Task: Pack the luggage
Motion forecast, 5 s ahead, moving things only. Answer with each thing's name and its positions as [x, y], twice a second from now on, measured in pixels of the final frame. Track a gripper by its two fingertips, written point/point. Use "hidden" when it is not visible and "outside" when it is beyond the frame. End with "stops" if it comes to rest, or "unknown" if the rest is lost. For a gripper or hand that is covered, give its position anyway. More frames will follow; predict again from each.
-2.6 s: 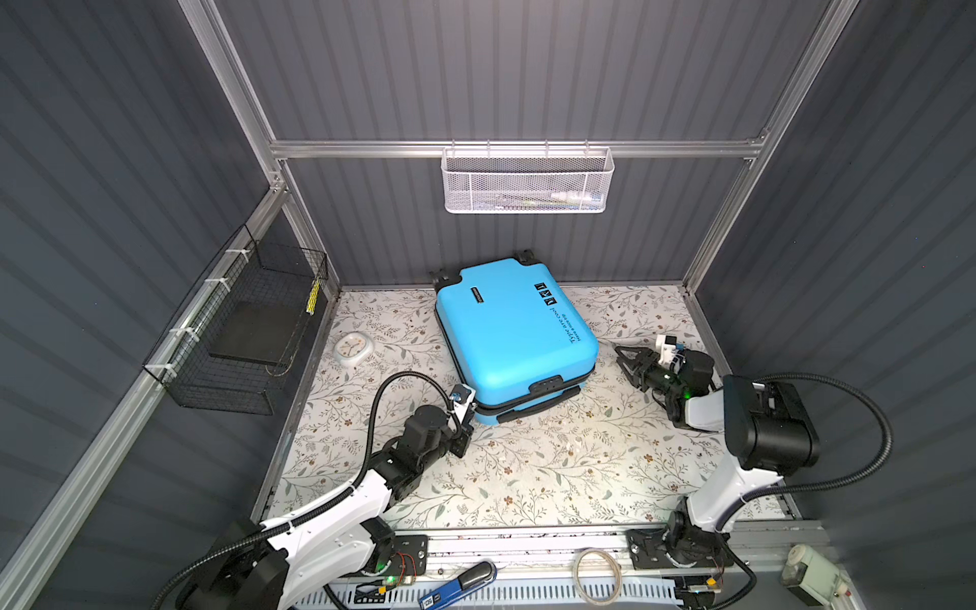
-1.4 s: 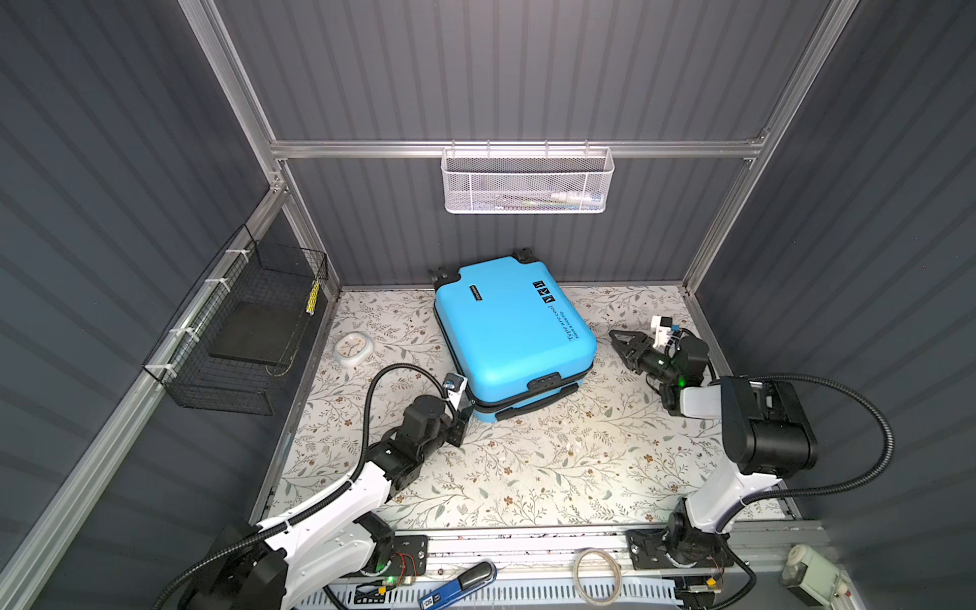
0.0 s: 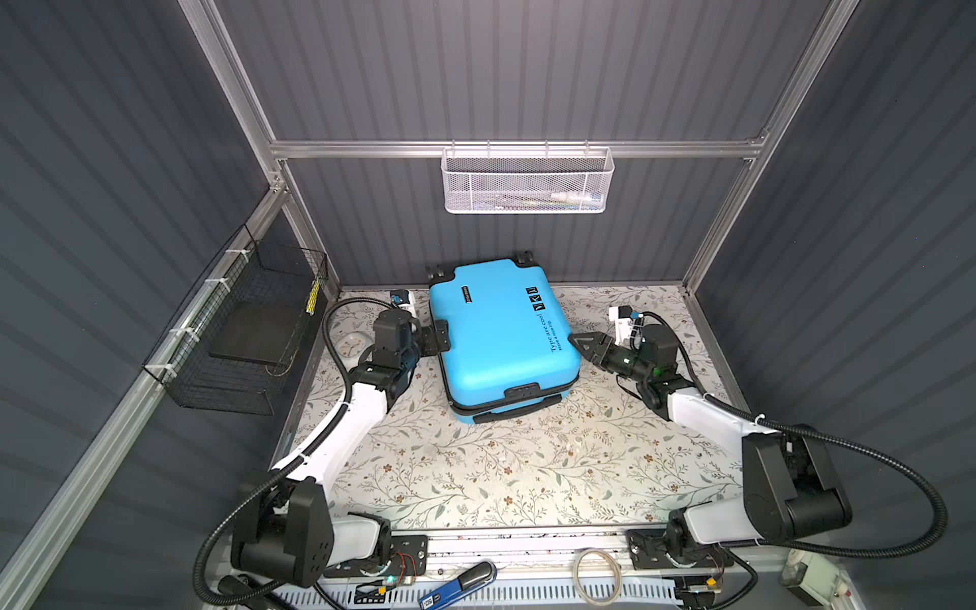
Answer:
robot's left gripper: [410, 329]/[447, 323] [427, 310]/[461, 306] [433, 297]/[466, 294] [416, 287]/[451, 283] [410, 300]/[446, 294] [410, 312]/[446, 304] [410, 320]/[445, 312] [405, 338]/[440, 328] [392, 384]/[425, 368] [405, 398]/[434, 388] [421, 384]/[447, 386]
robot's right gripper: [569, 339]/[576, 344] [560, 364]/[571, 369] [578, 390]/[587, 391] [561, 398]/[569, 395] [557, 396]/[563, 392] [556, 394]/[559, 391] [554, 393]/[557, 390] [554, 393]/[554, 393] [555, 387]/[555, 387] [567, 375]/[567, 375] [567, 375]/[567, 375]

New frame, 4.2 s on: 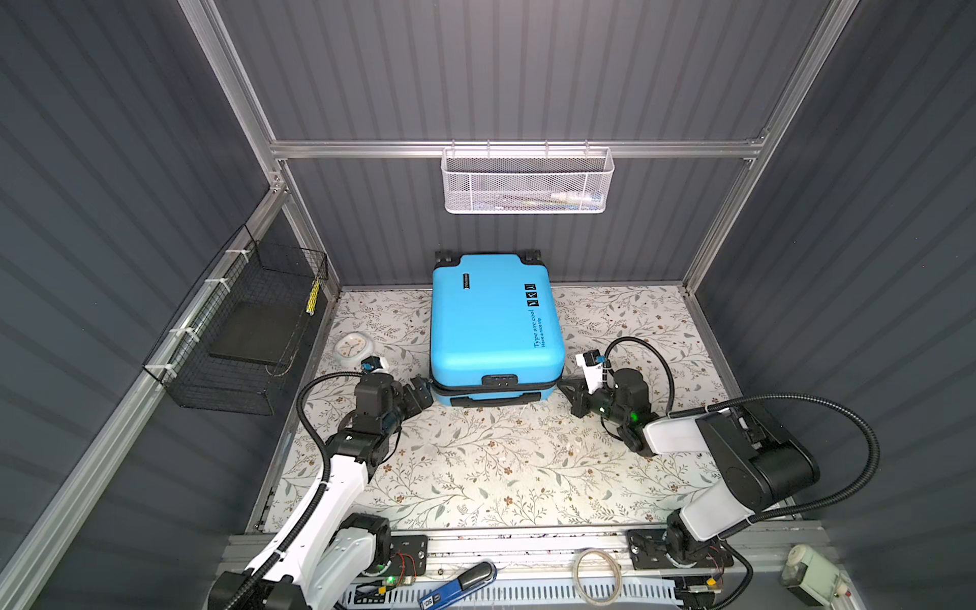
robot's left gripper: [395, 397]/[427, 382] [411, 390]/[442, 385] [429, 379]/[450, 384] [444, 379]/[459, 386] [451, 382]/[463, 389] [444, 386]/[457, 391] [447, 387]/[459, 392] [447, 386]/[461, 392] [445, 377]/[458, 384] [449, 379]/[461, 386] [452, 378]/[465, 386]
robot's right gripper: [559, 382]/[559, 382] [567, 375]/[567, 375] [571, 372]/[571, 372] [577, 367]/[577, 367] stops

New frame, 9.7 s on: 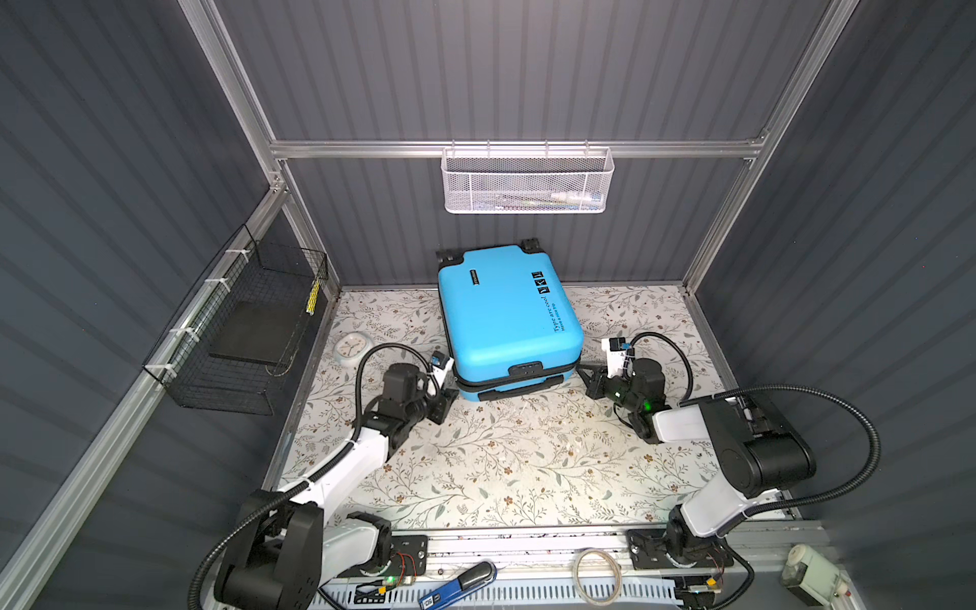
robot's left gripper: [444, 386]/[458, 393] [436, 381]/[450, 386] [440, 379]/[453, 384] [441, 385]/[454, 389] [443, 383]/[456, 388] [444, 376]/[455, 380] [447, 376]/[455, 380] [452, 374]/[455, 375] [455, 372]/[455, 372] [453, 381]/[455, 382] [451, 378]/[463, 382]

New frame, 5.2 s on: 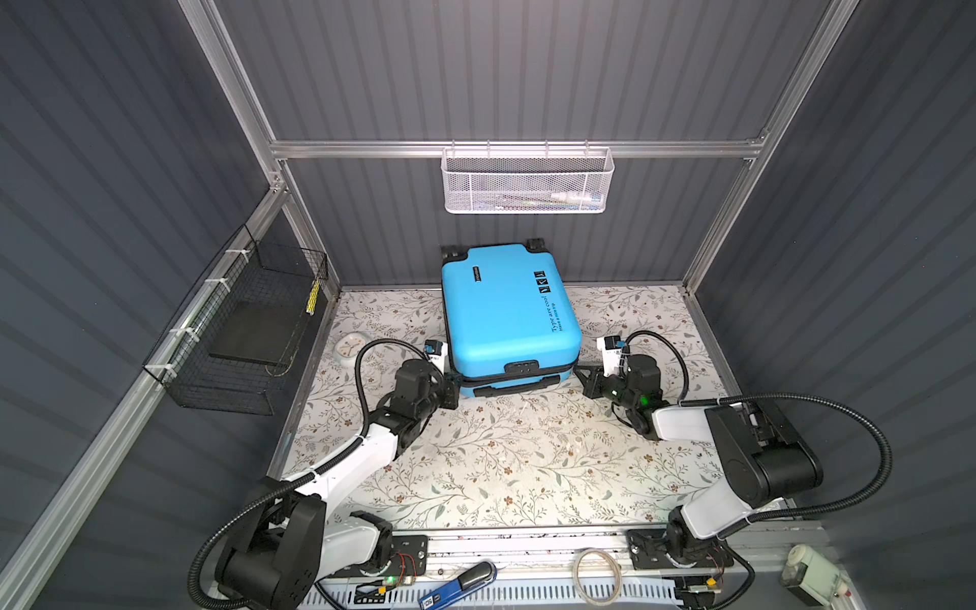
robot's left gripper: [448, 375]/[460, 377] [422, 382]/[436, 381] [455, 386]/[470, 389] [444, 377]/[461, 379] [413, 373]/[432, 371] [444, 379]/[462, 383] [450, 378]/[468, 381] [454, 376]/[471, 380] [454, 374]/[470, 377] [464, 372]/[480, 376] [443, 354]/[467, 357]
robot's right gripper: [574, 368]/[574, 368] [574, 368]/[575, 368] [575, 368]/[575, 368] [575, 368]/[575, 368] [574, 368]/[574, 368] [574, 368]/[574, 368] [574, 368]/[574, 368] [567, 377]/[567, 377] [549, 384]/[549, 384] [520, 383]/[520, 383] [544, 383]/[544, 383]

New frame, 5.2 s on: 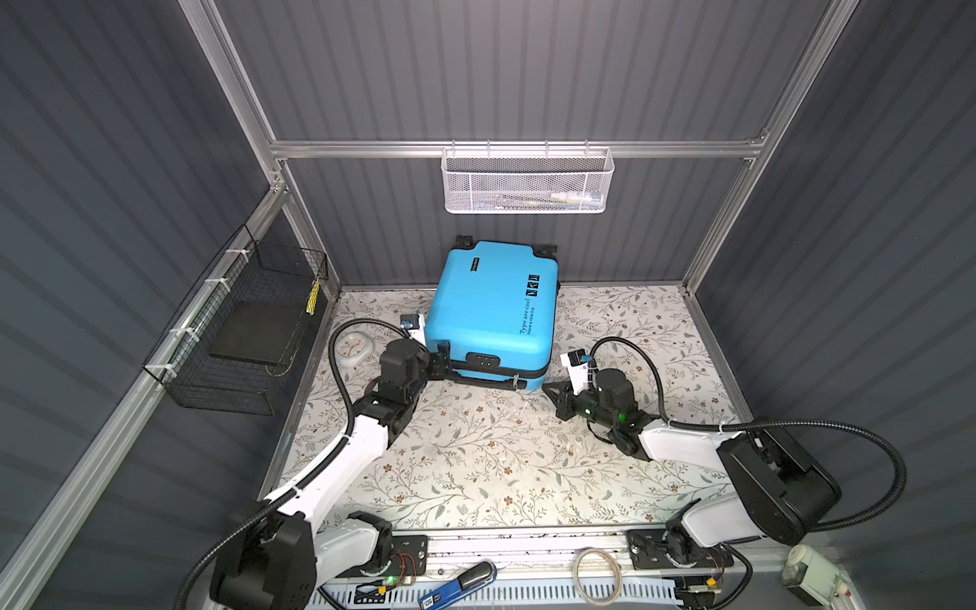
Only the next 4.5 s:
blue hard-shell suitcase: [494, 313] [494, 313] [506, 311] [522, 308] stops
robot's left gripper: [421, 344]/[450, 344] [426, 307]/[453, 307] [446, 315]/[465, 316] [461, 333]/[480, 335] [446, 335]/[469, 334] [447, 333]/[469, 332] [450, 332]/[472, 330] [453, 329]/[474, 328] [456, 328]/[476, 327] [460, 323]/[480, 322]
robot's right gripper: [543, 385]/[544, 385] [539, 396]/[551, 388] [537, 404]/[549, 394] [558, 386]/[572, 380] [554, 374]/[566, 369] [554, 371]/[562, 368] [549, 370]/[558, 365] [548, 371]/[556, 367] stops

